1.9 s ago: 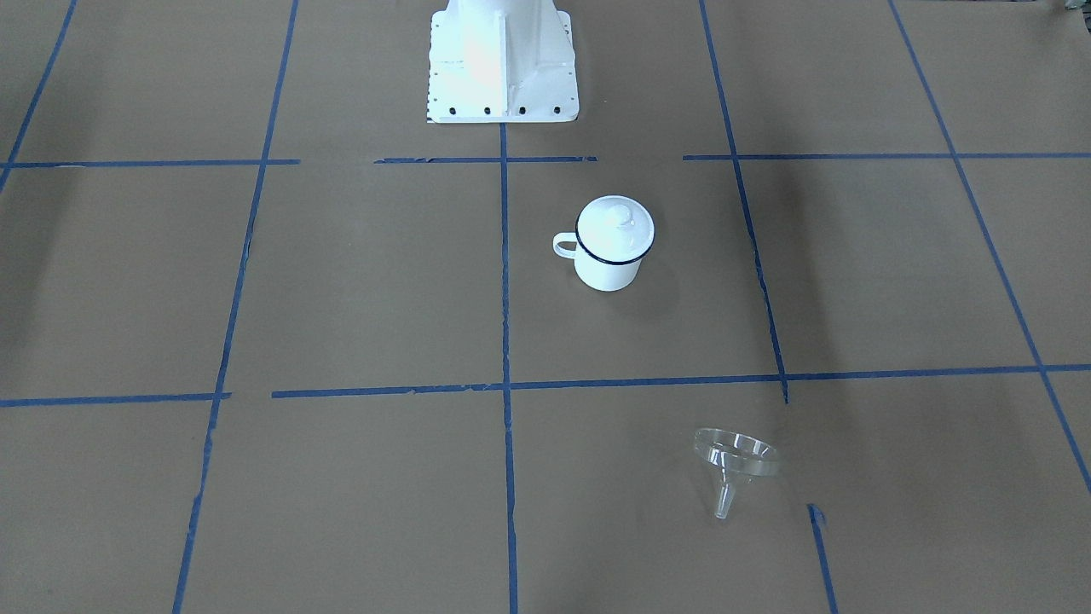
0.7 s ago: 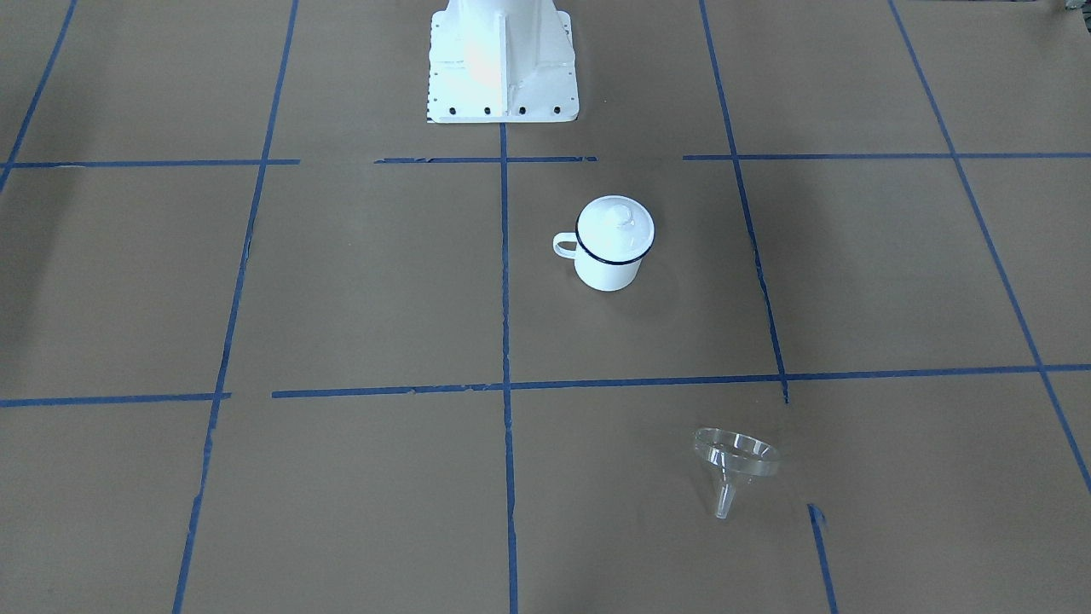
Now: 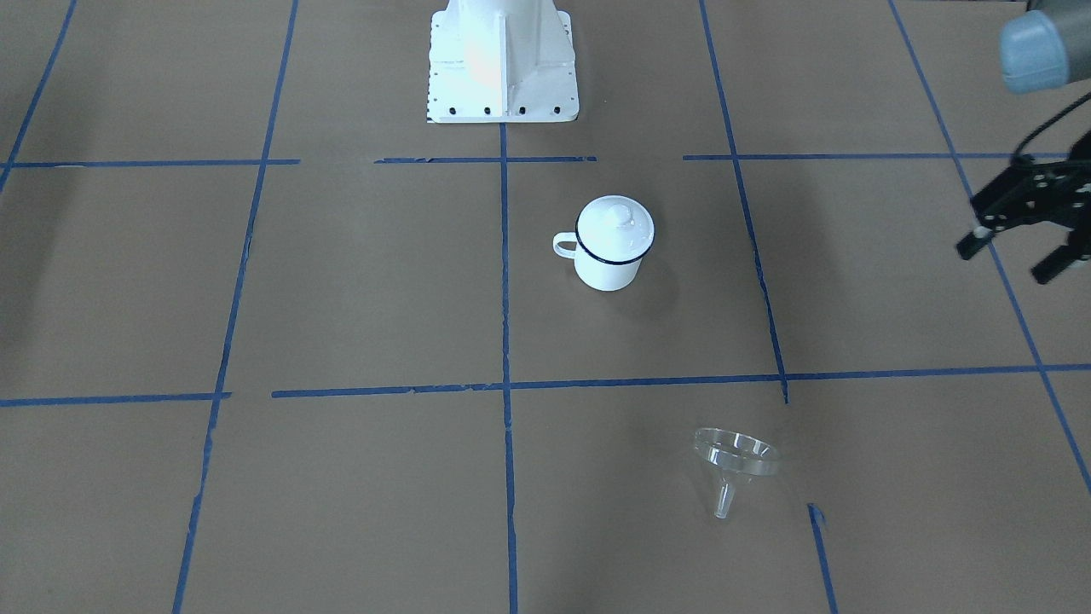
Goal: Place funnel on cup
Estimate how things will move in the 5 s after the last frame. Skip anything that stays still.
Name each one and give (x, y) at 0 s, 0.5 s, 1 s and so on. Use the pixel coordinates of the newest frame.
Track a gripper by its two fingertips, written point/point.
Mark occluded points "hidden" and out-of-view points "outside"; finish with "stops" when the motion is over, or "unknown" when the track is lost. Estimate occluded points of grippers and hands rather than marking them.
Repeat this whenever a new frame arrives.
robot's left gripper: (1045, 278)/(971, 255) (764, 254)/(700, 248) (645, 215)/(583, 222) (641, 210)/(581, 220) (647, 212)/(588, 223) (652, 214)/(594, 225) (654, 214)/(595, 225) (649, 211)/(591, 221) (635, 214)/(600, 220) stops

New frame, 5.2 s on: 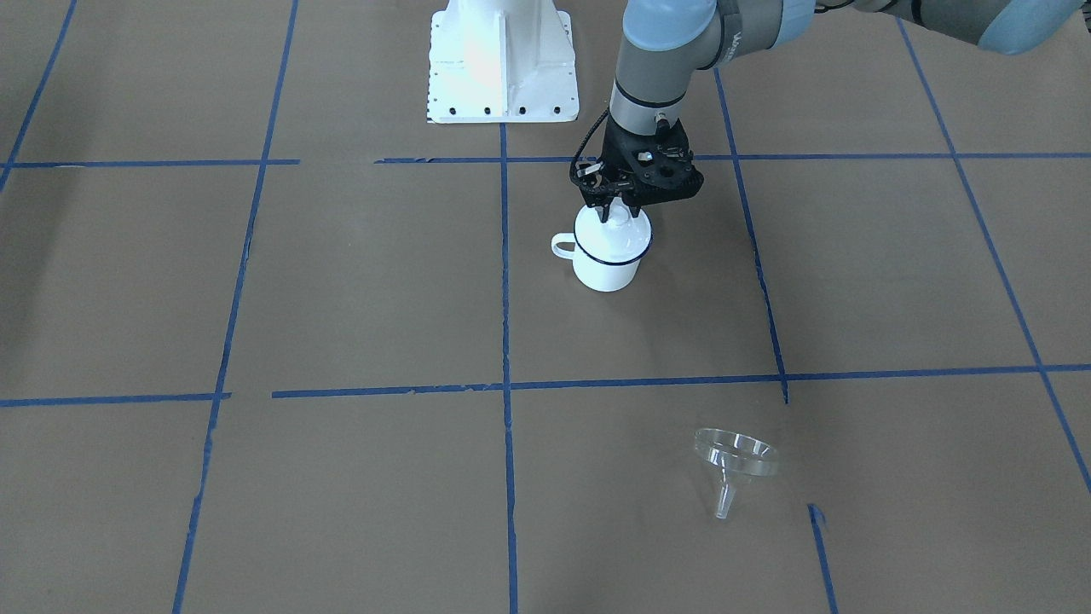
white round lid: (614, 227) (615, 226) (641, 227) (688, 229) (734, 232) (730, 237) (721, 243) (713, 249) stops
robot's left gripper: (635, 215)/(606, 220) (631, 215)/(608, 219) (656, 200)/(631, 203) (759, 154)/(733, 155) (762, 214)/(739, 214) (737, 236)/(716, 236) (735, 238)/(714, 238) (733, 238)/(712, 239) (743, 232)/(694, 233) (748, 250)/(698, 263) (728, 348)/(710, 375)

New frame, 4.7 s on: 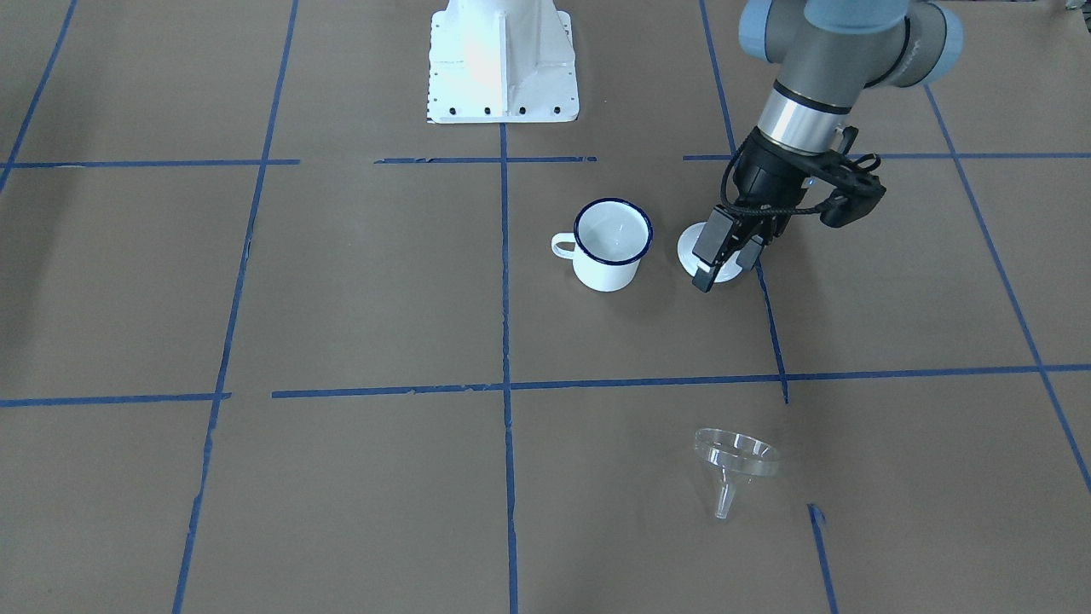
clear funnel: (733, 464) (733, 464) (733, 464) (734, 467) (734, 471) (721, 464) (687, 405) (662, 310) (637, 215) (615, 184) (612, 206)
robot's left gripper: (743, 273)/(702, 291) (728, 379)/(717, 408) (735, 422)/(734, 453) (753, 453)/(759, 484) (754, 475)/(756, 487) (745, 476)/(745, 478) (684, 400)/(684, 401) (635, 272)/(634, 273) (592, 190)/(590, 192) (580, 201)/(577, 203) (584, 222)/(582, 224)

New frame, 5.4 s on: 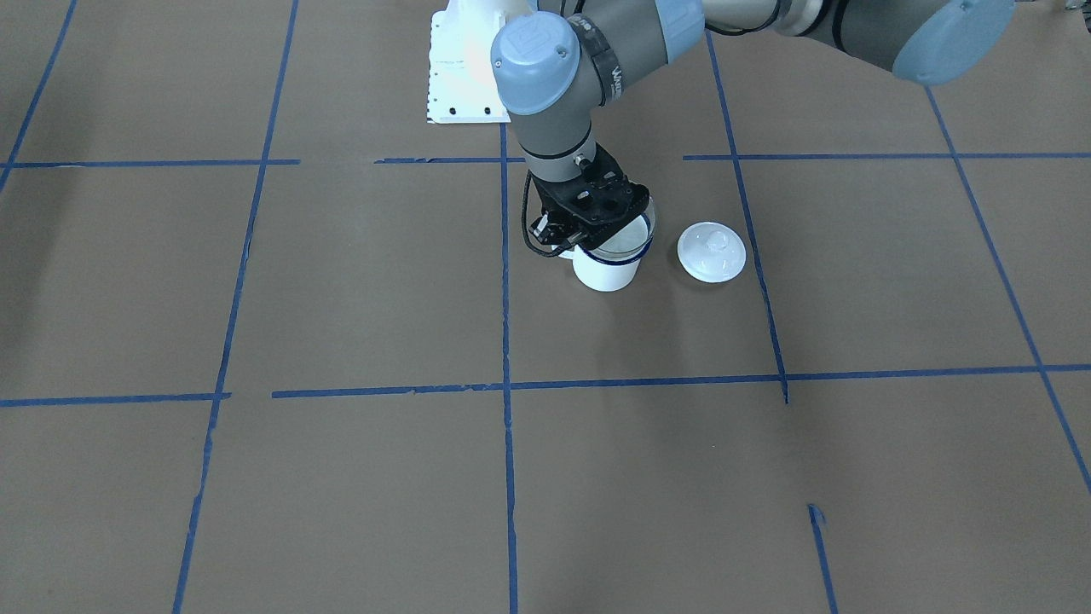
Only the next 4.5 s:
robot's left gripper: (591, 242)/(589, 244) (591, 245)/(589, 246) (600, 239)/(584, 251) (626, 211)/(576, 242) (754, 199)/(681, 211) (1036, 242)/(945, 240) outside outside stops

